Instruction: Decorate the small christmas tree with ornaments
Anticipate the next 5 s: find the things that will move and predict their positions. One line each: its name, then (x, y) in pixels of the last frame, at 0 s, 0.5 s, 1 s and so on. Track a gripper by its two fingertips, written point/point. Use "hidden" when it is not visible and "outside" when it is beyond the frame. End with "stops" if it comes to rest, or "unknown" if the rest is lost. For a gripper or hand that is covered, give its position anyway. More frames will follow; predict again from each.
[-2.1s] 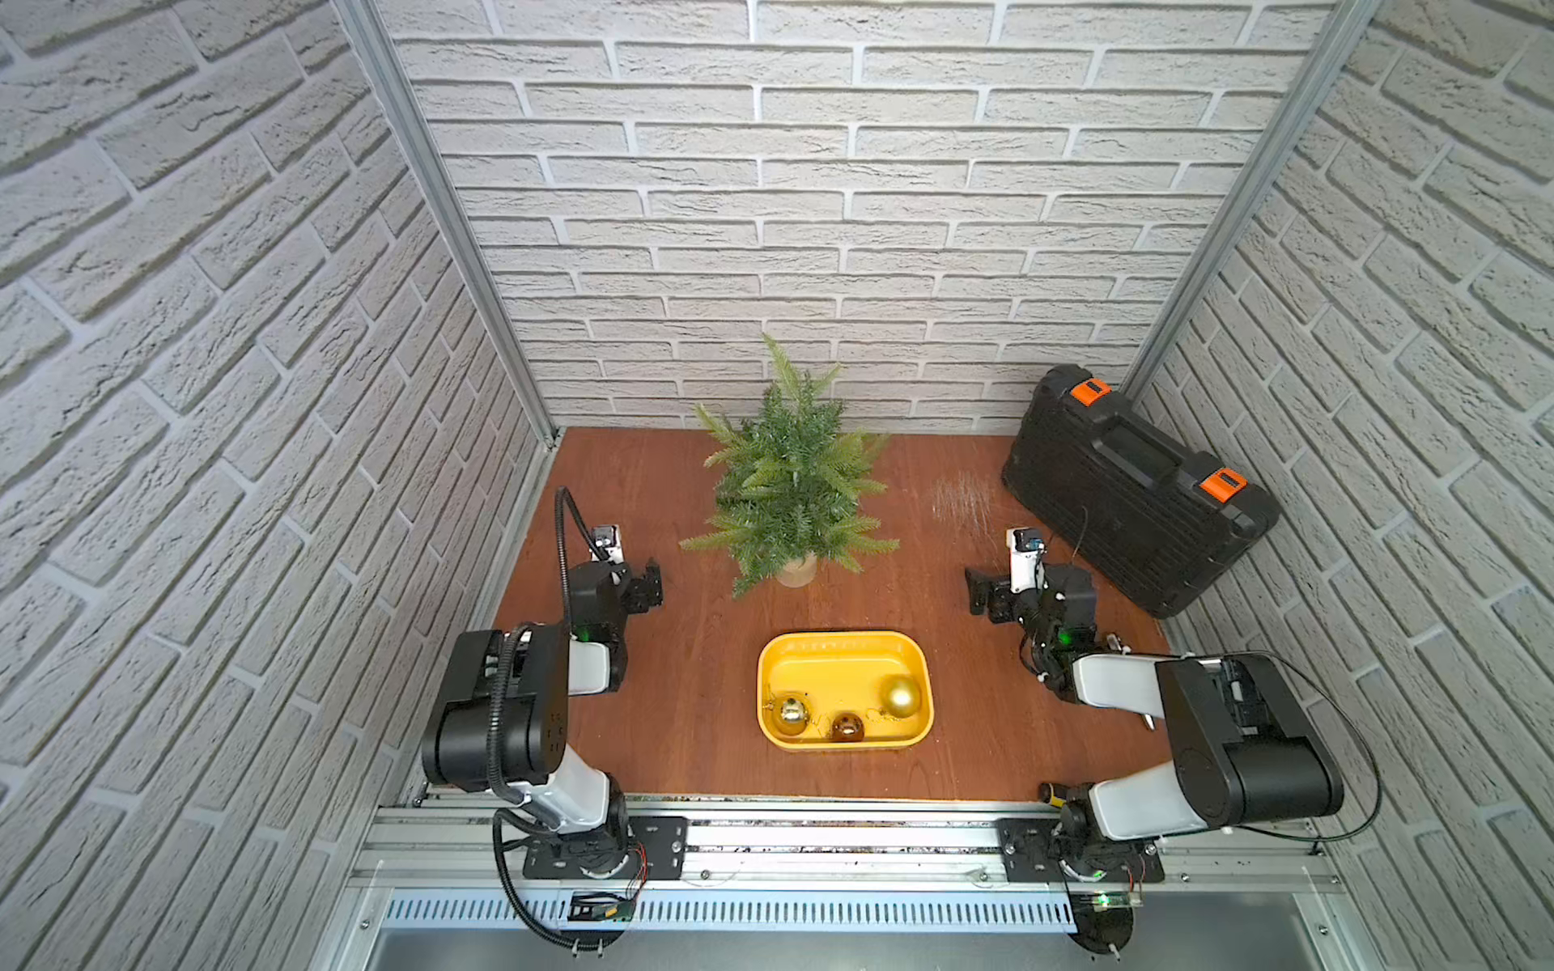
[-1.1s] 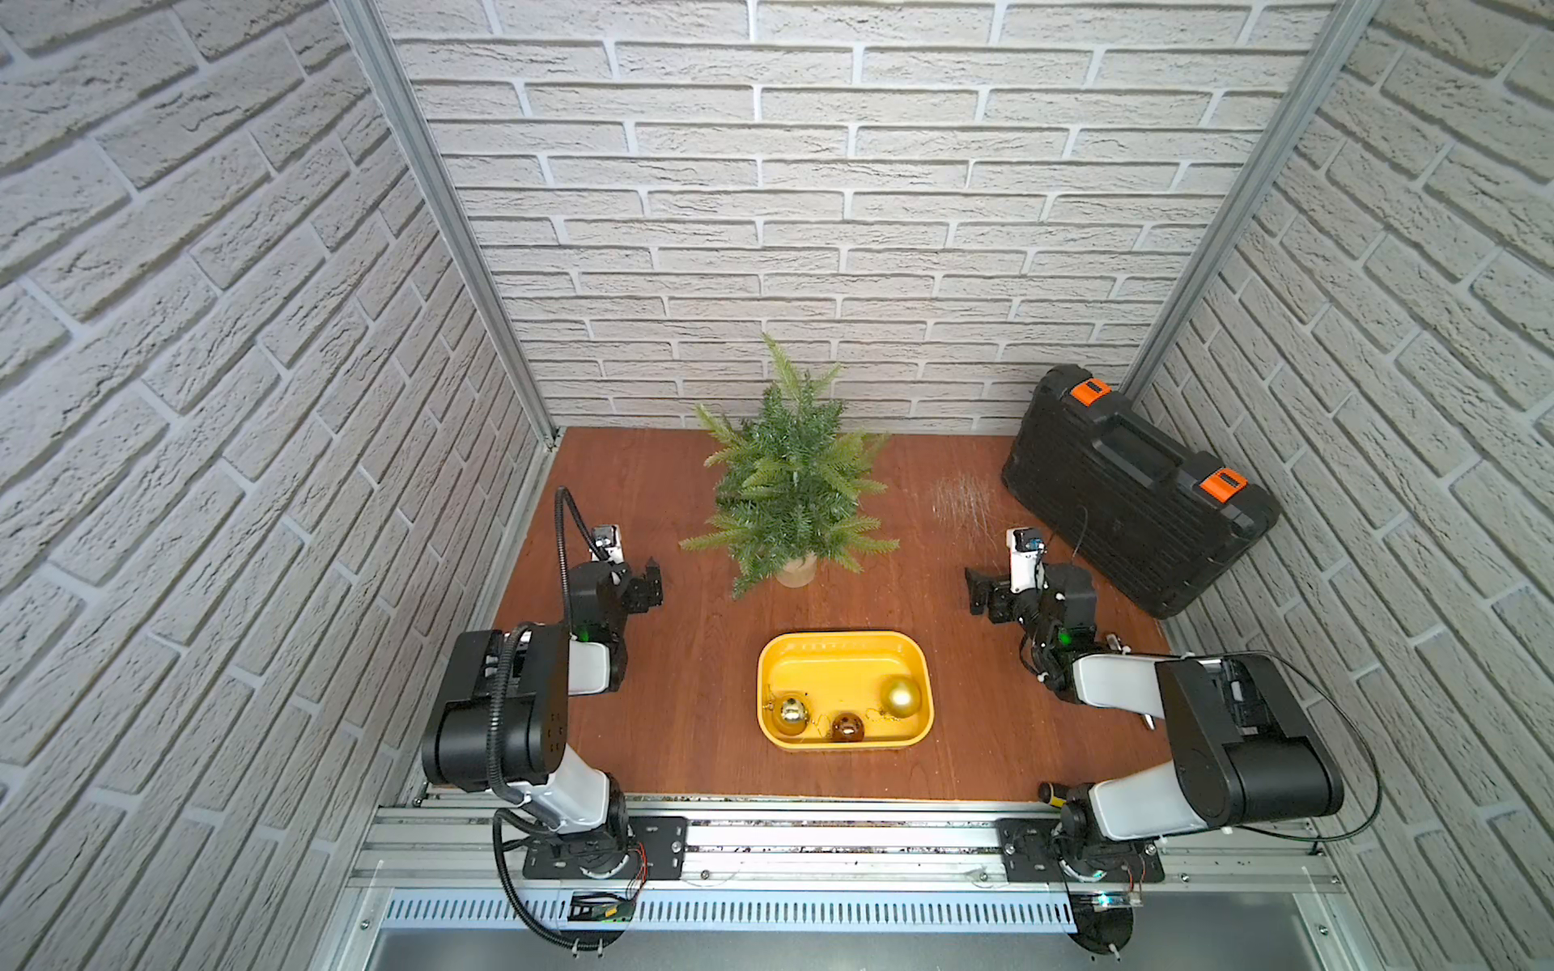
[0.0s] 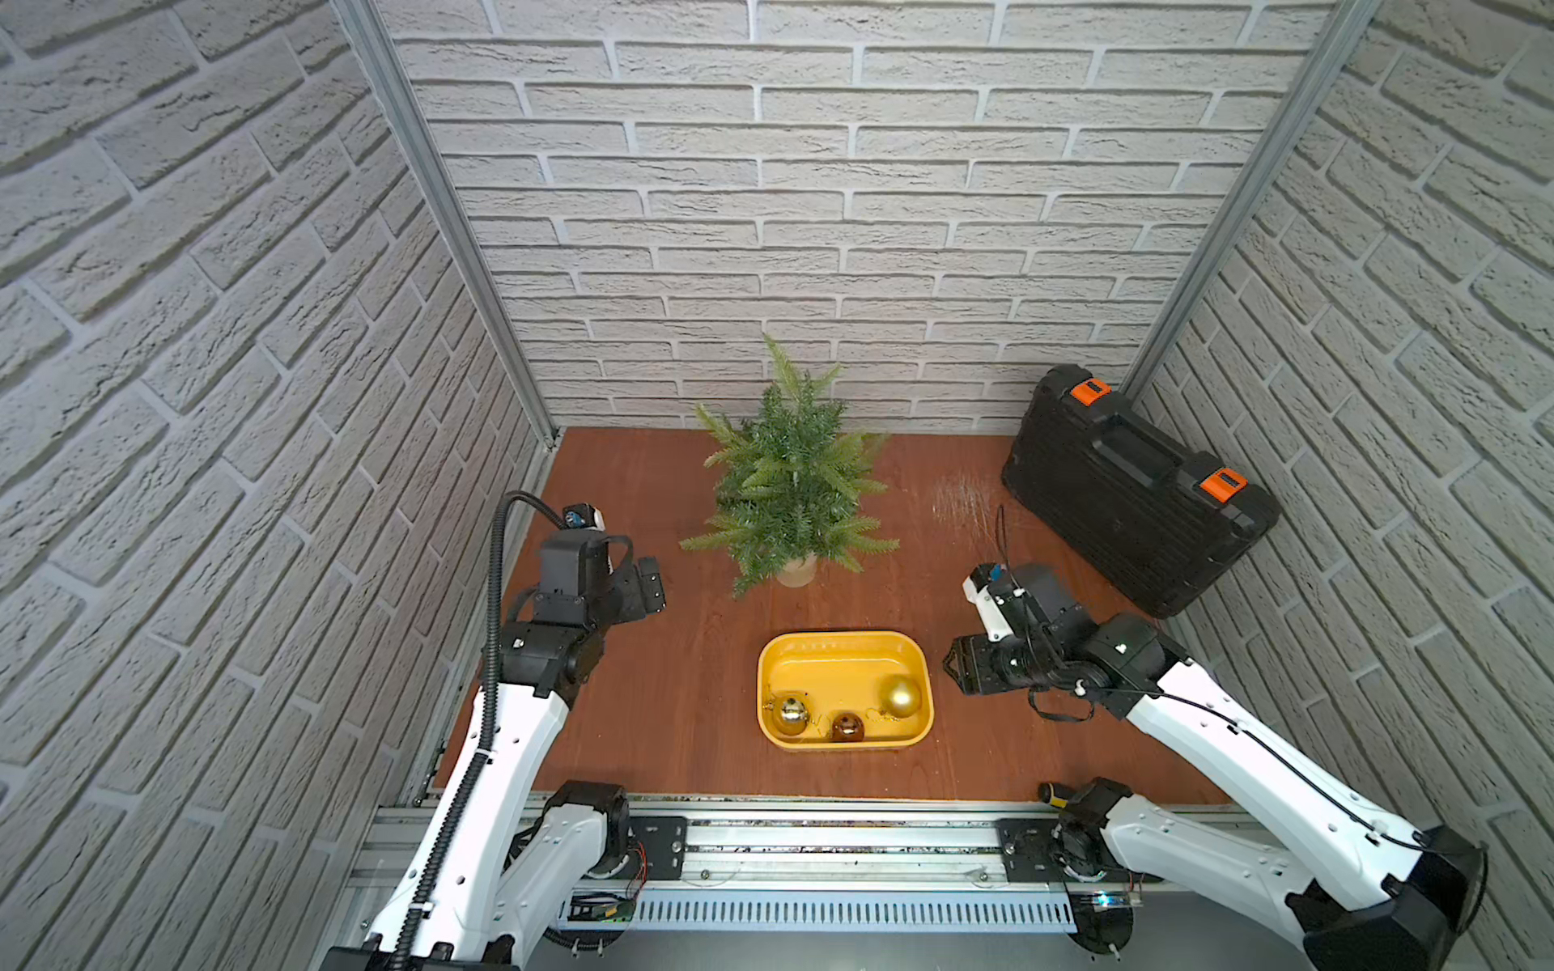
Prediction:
matte gold ball ornament: (901, 697) hidden hidden hidden hidden hidden hidden hidden hidden hidden (888, 465)
robot's left gripper: (584, 584)/(651, 570) (589, 592)/(656, 581) (589, 593)/(655, 581) (589, 593)/(655, 581) (590, 594)/(656, 581) (590, 595)/(656, 583) (590, 596)/(656, 584) (590, 596)/(656, 583) (596, 591)/(661, 579) (638, 549)/(698, 550) (610, 545)/(672, 542)
robot's right gripper: (944, 666)/(982, 661) (888, 704)/(926, 691) (870, 716)/(910, 706) (841, 678)/(880, 666) (849, 678)/(887, 661) (855, 669)/(894, 651) (863, 670)/(900, 653) (863, 671)/(894, 656) (878, 637)/(912, 625) (880, 575)/(912, 567) (861, 463)/(890, 458)

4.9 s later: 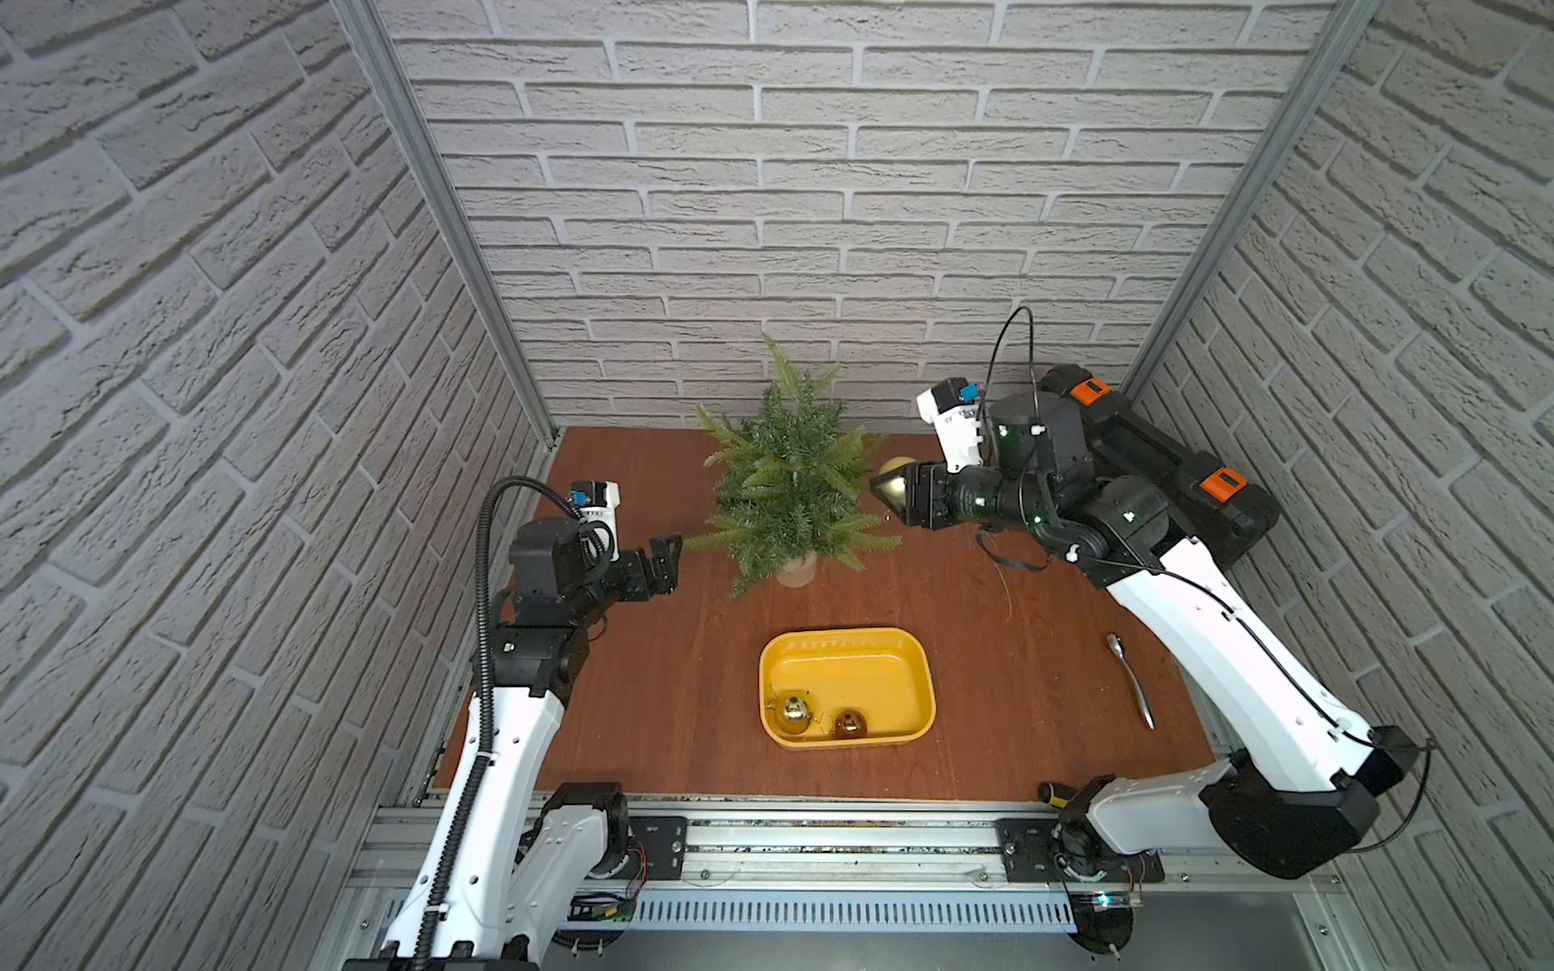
matte gold ball ornament: (896, 481) (867, 422) (863, 403) (866, 403) (867, 413) (873, 419) (879, 427) (886, 436) (889, 475) (869, 476) (866, 474)
robot's left gripper: (620, 542)/(681, 540) (598, 545)/(662, 540) (597, 545)/(660, 539) (596, 546)/(659, 540) (596, 546)/(659, 540) (596, 546)/(659, 540) (596, 546)/(659, 540) (596, 546)/(659, 540) (597, 547)/(660, 541) (694, 567)/(753, 583) (779, 650)/(827, 687)
robot's right gripper: (871, 486)/(901, 480) (841, 424)/(868, 420) (839, 402)/(866, 399) (843, 403)/(870, 401) (844, 414)/(871, 412) (851, 417)/(879, 414) (852, 429)/(880, 426) (862, 437)/(892, 435) (868, 440)/(905, 440) (910, 481)/(948, 483) (928, 529)/(966, 533)

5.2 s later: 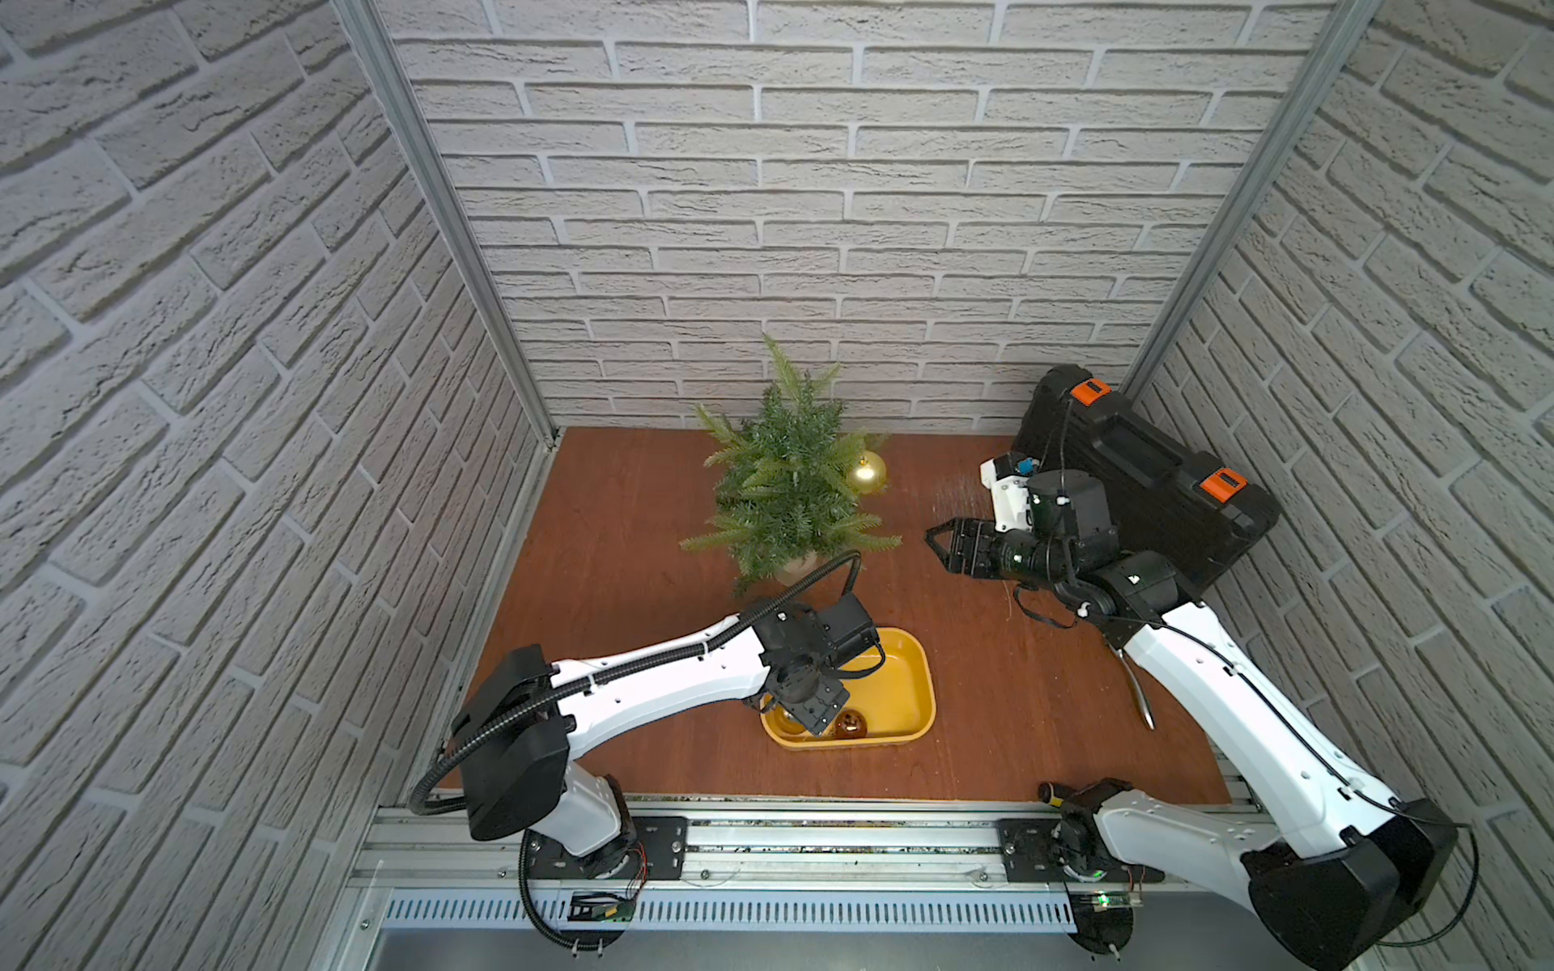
shiny silver ball ornament: hidden hidden hidden hidden (770, 539) (773, 469) (772, 436) stops
robot's left gripper: (782, 675)/(823, 711) (779, 696)/(812, 728) (779, 696)/(807, 724) (783, 641)/(817, 663) (755, 549)/(790, 557) (759, 454)/(793, 461) (754, 429)/(785, 430) (762, 445)/(791, 444) stops

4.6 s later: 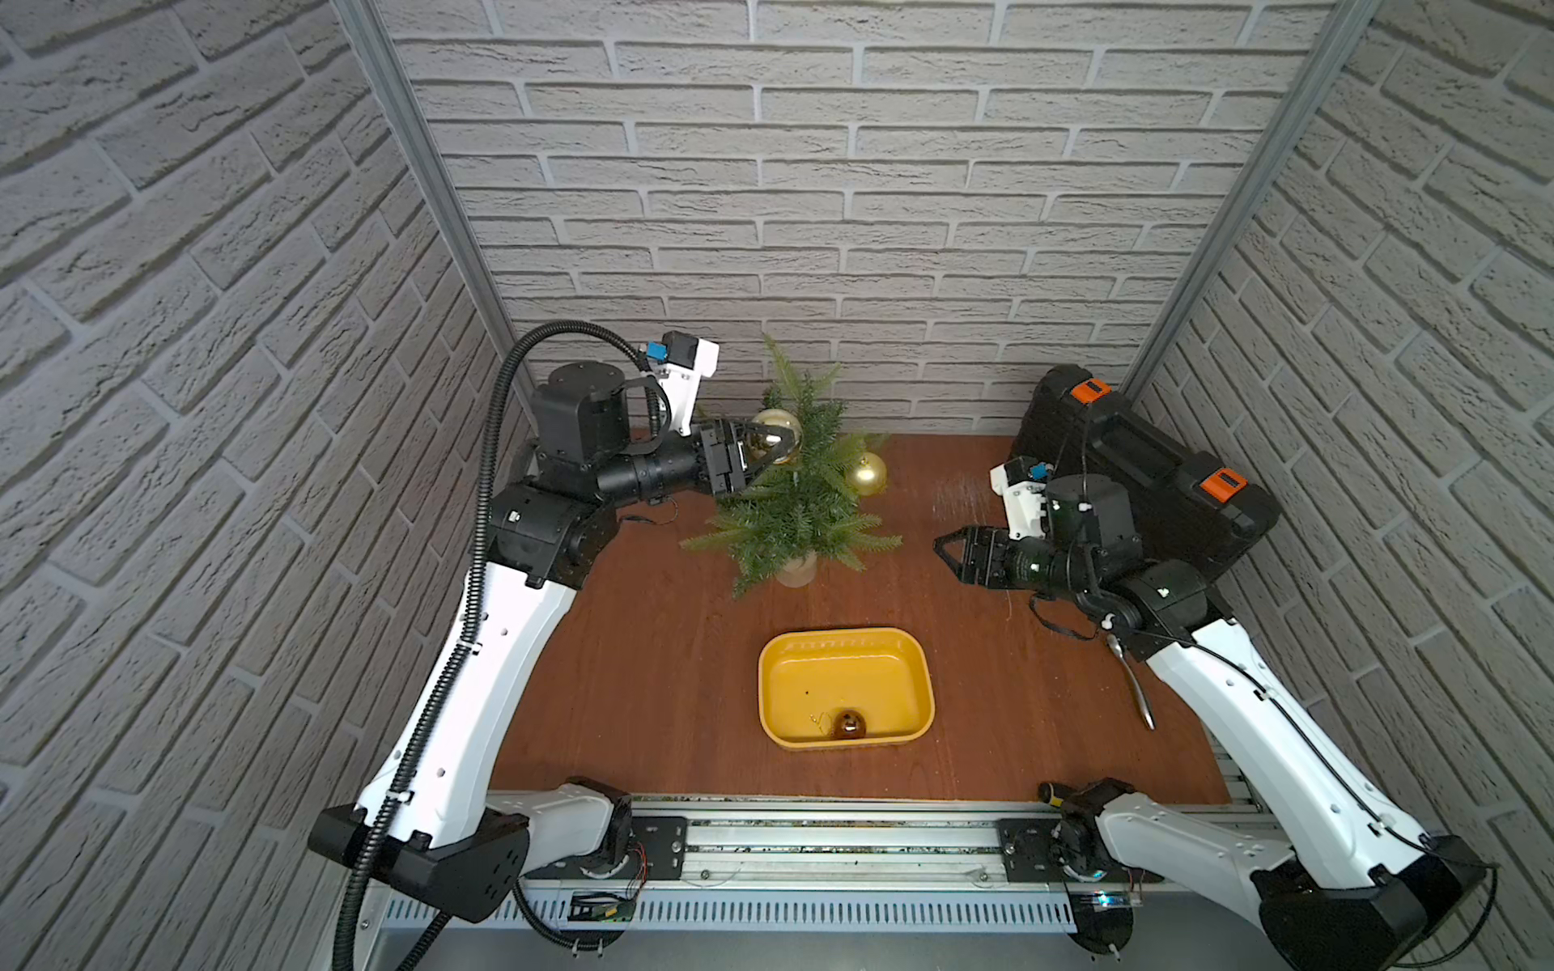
shiny silver ball ornament: (777, 435) (779, 439) (779, 432) (761, 426) (754, 427) (763, 435) (763, 438) (766, 443) (772, 450) (779, 458) (771, 499)

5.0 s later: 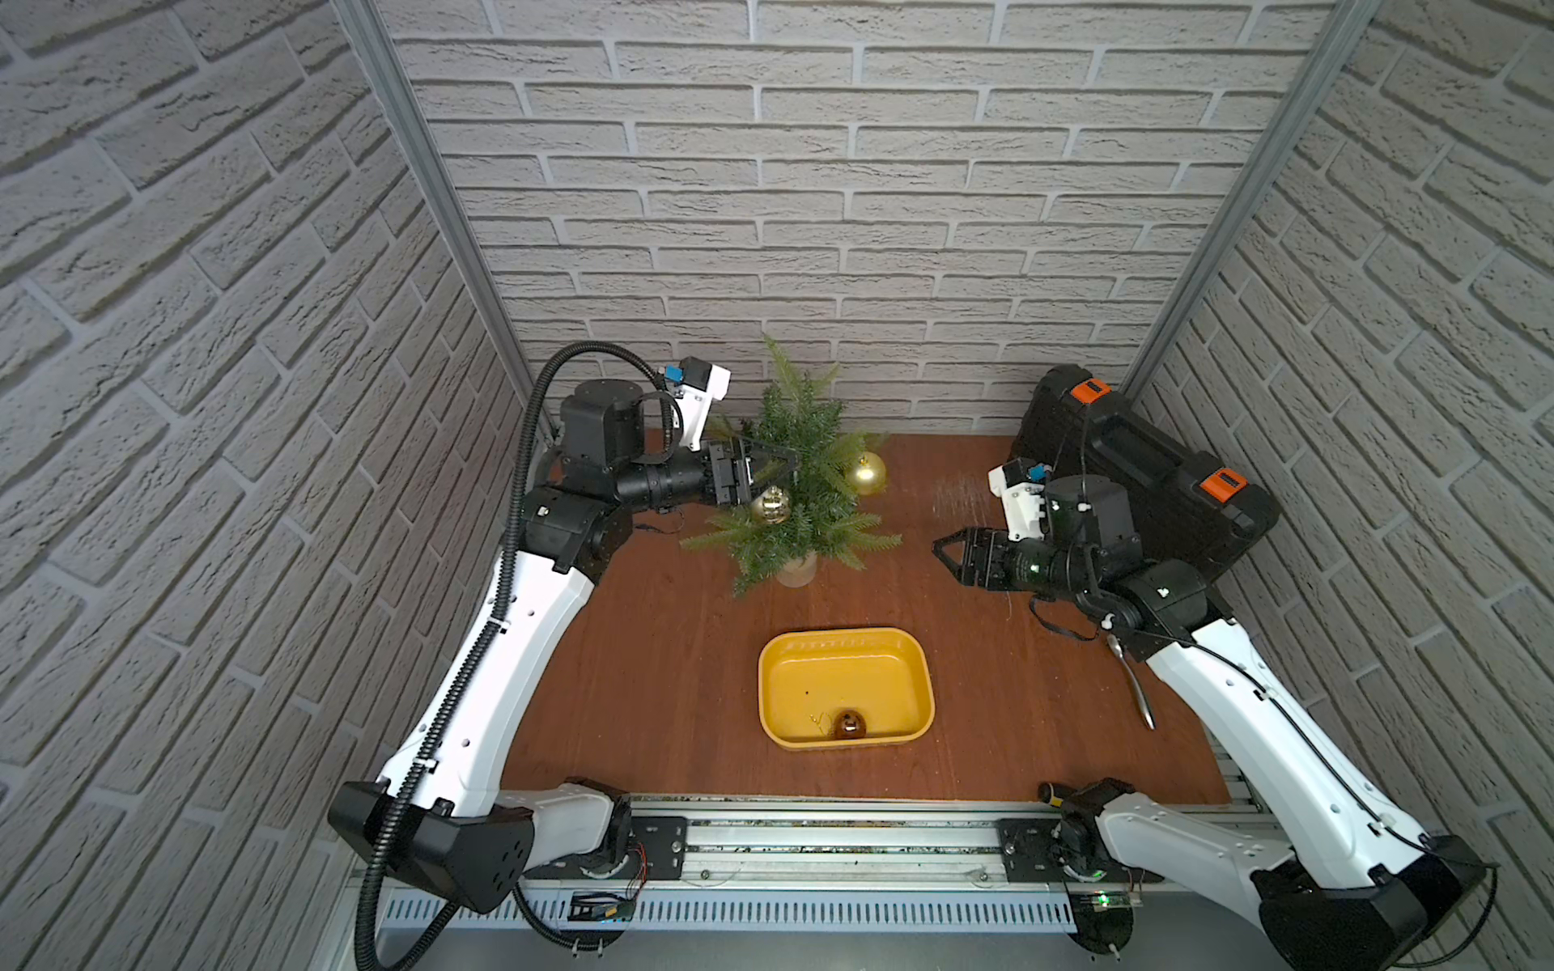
robot's left gripper: (770, 459)/(798, 460) (741, 455)/(772, 460) (673, 530)/(717, 531) (611, 566)/(660, 560) stops
robot's right gripper: (935, 547)/(970, 550) (918, 569)/(951, 568) (866, 659)/(900, 647) (849, 733)/(883, 713) (847, 711)/(878, 693) (851, 697)/(883, 681) (841, 693)/(874, 682) (829, 673)/(863, 662) (827, 672)/(859, 662) (840, 649)/(867, 642) (868, 623)/(897, 614)

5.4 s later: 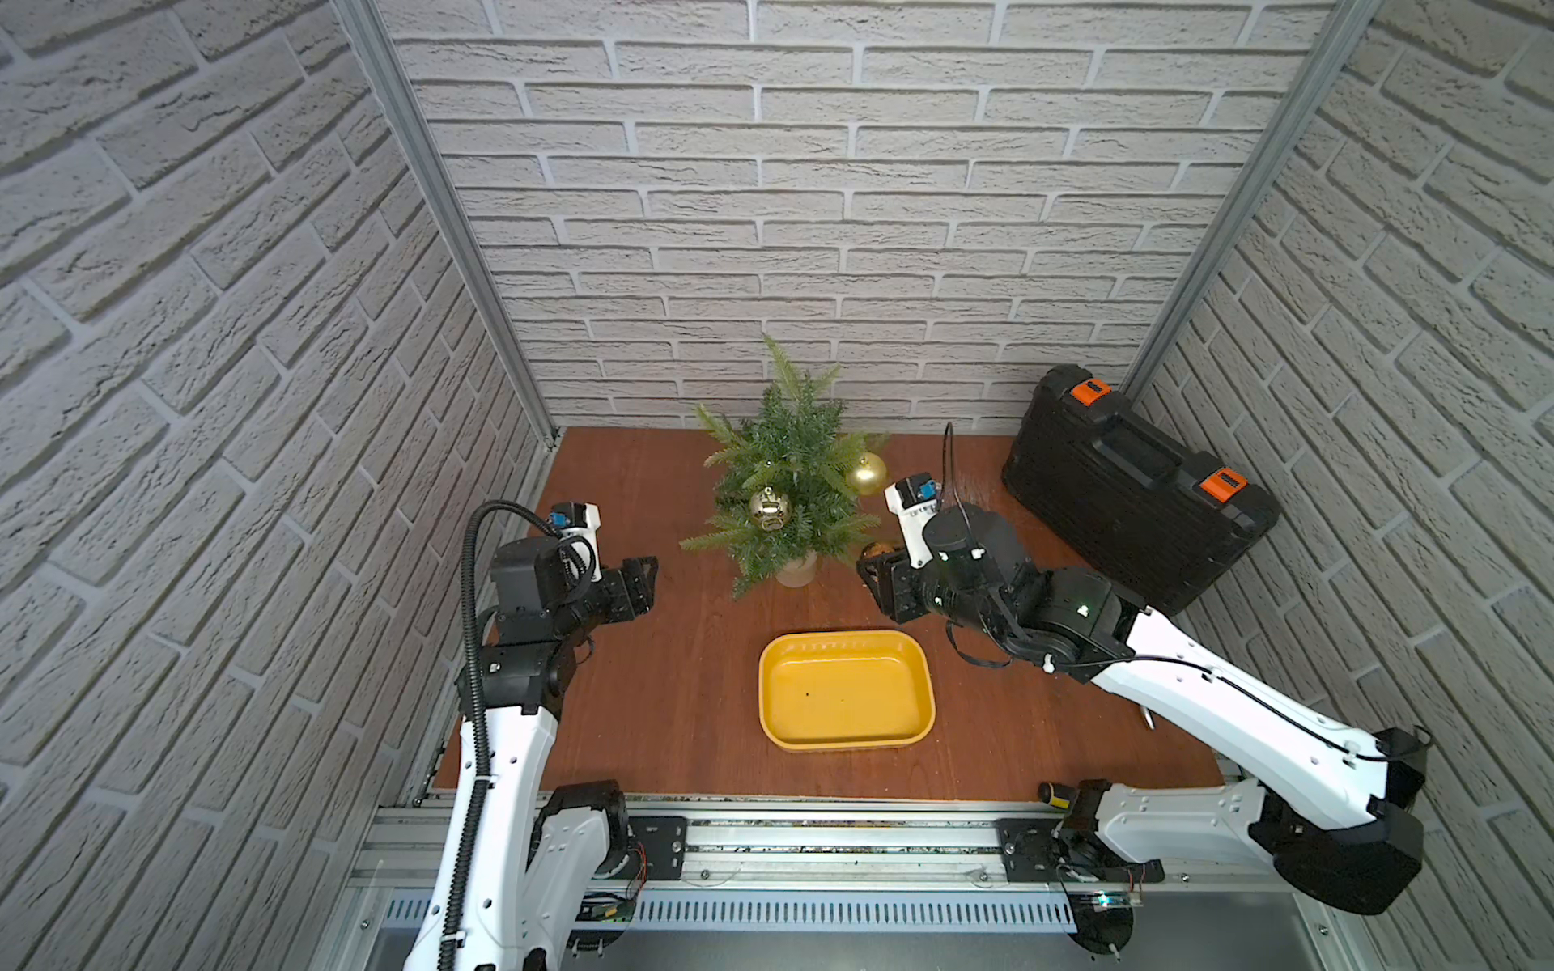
small copper ball ornament: (879, 558) (866, 483) (855, 400) (844, 369) (840, 370) (844, 377) (850, 391) (850, 418) (847, 435) stops
robot's right gripper: (860, 565)/(890, 555) (843, 487)/(875, 476) (833, 401)/(866, 395) (826, 371)/(857, 367) (824, 369)/(854, 365) (832, 367)/(862, 364) (837, 390)/(868, 388) (878, 397)/(917, 398) (950, 489)/(1009, 495) (993, 581)/(1054, 585) (988, 563)/(1045, 566)

